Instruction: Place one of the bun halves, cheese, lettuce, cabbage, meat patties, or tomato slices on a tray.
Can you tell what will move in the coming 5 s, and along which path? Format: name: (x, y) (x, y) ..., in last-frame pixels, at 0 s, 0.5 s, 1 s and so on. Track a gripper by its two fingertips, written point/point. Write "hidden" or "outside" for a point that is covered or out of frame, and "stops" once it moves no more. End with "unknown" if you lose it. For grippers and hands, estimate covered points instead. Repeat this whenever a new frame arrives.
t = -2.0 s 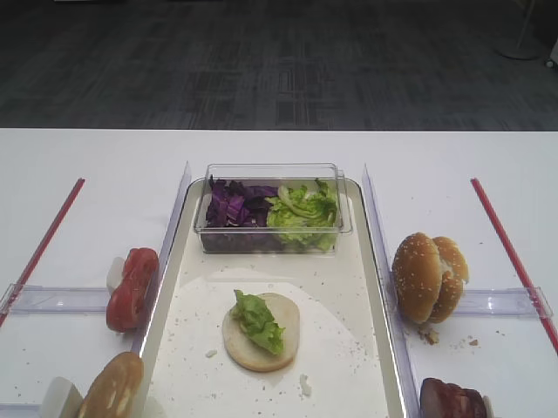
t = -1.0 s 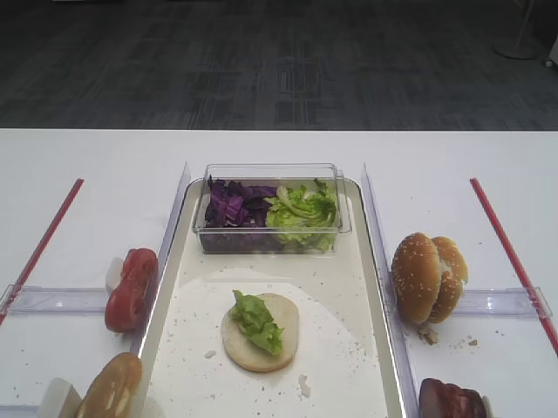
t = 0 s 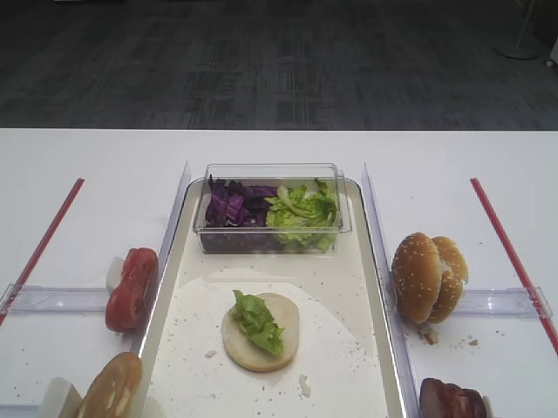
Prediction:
robot's left gripper: outside outside outside/(39, 252) (3, 253)/(45, 252) (17, 252)/(59, 248) (65, 234)/(109, 235) (110, 277)/(155, 280) (115, 284)/(160, 287) (129, 287)/(169, 289) (127, 284)/(162, 285) (130, 287)/(160, 288)

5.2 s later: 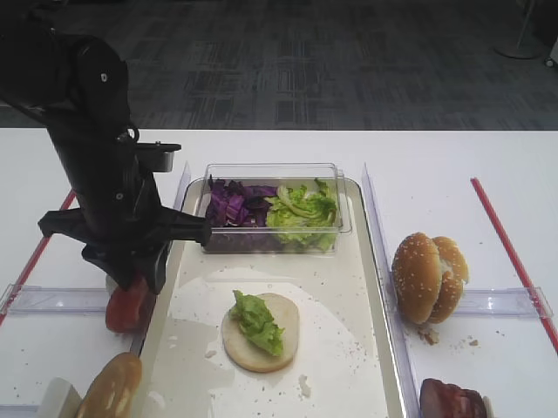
tomato slice: (139, 288) (139, 288) (139, 288) (139, 288) (138, 278) (135, 249) (145, 240) (170, 241) (247, 228) (295, 207) (272, 229)
robot's left gripper: (138, 285)/(157, 286) (137, 281)/(141, 281) (136, 280)/(138, 280) (136, 280)/(138, 280) (133, 274)/(135, 274) (129, 239)/(131, 239) (134, 230)/(136, 231) (162, 237)/(163, 237) (236, 221)/(238, 221) (289, 194)/(290, 193) (274, 223)/(275, 222)

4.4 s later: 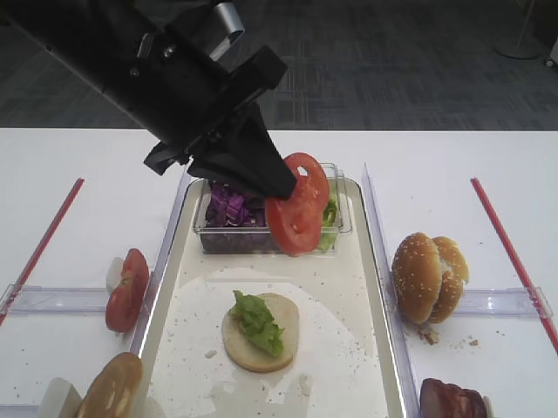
tomato slice: (297, 204) (275, 227) (260, 253) (266, 284) (269, 303) (270, 316) (261, 315) (258, 316) stops
robot's left gripper: (288, 195)/(289, 194) (278, 224)/(279, 223) (249, 248)/(250, 247) (259, 273)/(260, 273) (262, 295)/(263, 294) (261, 310)/(262, 309) (254, 305)/(255, 304) (249, 309)/(250, 309) stops

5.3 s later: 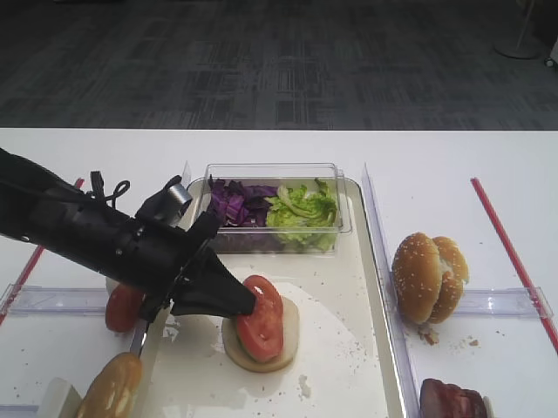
tomato slice: (259, 319) (267, 325) (269, 322) (266, 327) (264, 328) stops
robot's left gripper: (252, 311)/(253, 310) (258, 320)/(264, 315) (259, 314)/(269, 305) (254, 320)/(275, 299) (252, 323)/(280, 296) (247, 332)/(275, 308) (234, 321)/(264, 301) (228, 273)/(261, 256) (182, 211)/(222, 204) (119, 185)/(167, 187) (111, 184)/(159, 188)

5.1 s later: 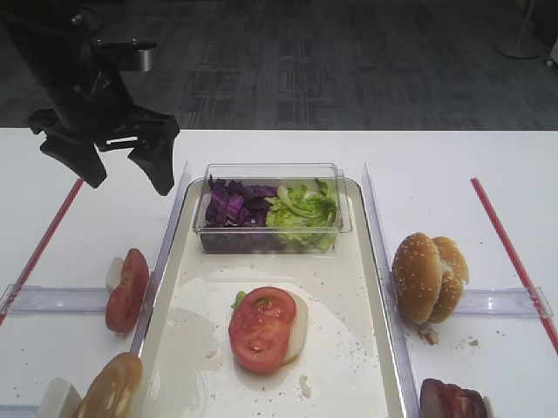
robot's left gripper: (110, 184)/(158, 188) (66, 173)/(114, 185) (3, 169)/(53, 175) outside/(44, 174) outside/(41, 172) outside/(19, 206) outside outside outside stops

